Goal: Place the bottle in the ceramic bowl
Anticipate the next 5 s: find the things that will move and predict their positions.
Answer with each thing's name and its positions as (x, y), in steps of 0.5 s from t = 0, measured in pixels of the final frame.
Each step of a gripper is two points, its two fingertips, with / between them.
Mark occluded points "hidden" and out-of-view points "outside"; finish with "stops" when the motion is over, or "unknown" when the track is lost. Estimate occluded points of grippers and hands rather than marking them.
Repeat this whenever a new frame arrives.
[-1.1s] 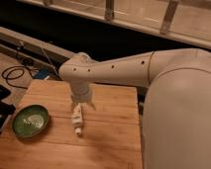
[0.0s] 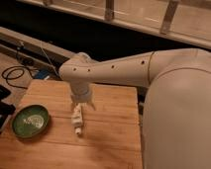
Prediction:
robot's right gripper: (74, 111)/(95, 109) (74, 111)/(95, 109) (74, 111)/(95, 109) (69, 107)/(89, 105) (65, 106)/(85, 104) (64, 109)/(83, 106) (65, 112)/(83, 110) (65, 112)/(83, 110) (68, 114)/(84, 110) (71, 115)/(88, 112) (75, 116)/(92, 114)

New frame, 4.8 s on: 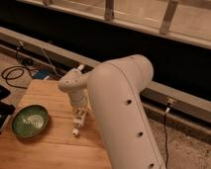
small white bottle: (79, 120) (80, 120) (78, 121) (75, 118) (68, 115) (58, 111) (49, 108) (34, 113) (24, 118) (24, 118) (27, 116)
robot's right gripper: (76, 115)/(92, 113) (74, 117)/(90, 115) (75, 117)/(83, 116) (78, 114)/(79, 114) (65, 108)/(66, 108) (49, 102)/(50, 101) (49, 102)/(50, 101) (32, 108)/(34, 107) (21, 117)/(26, 113) (14, 121)/(32, 109) (12, 122)/(35, 107)

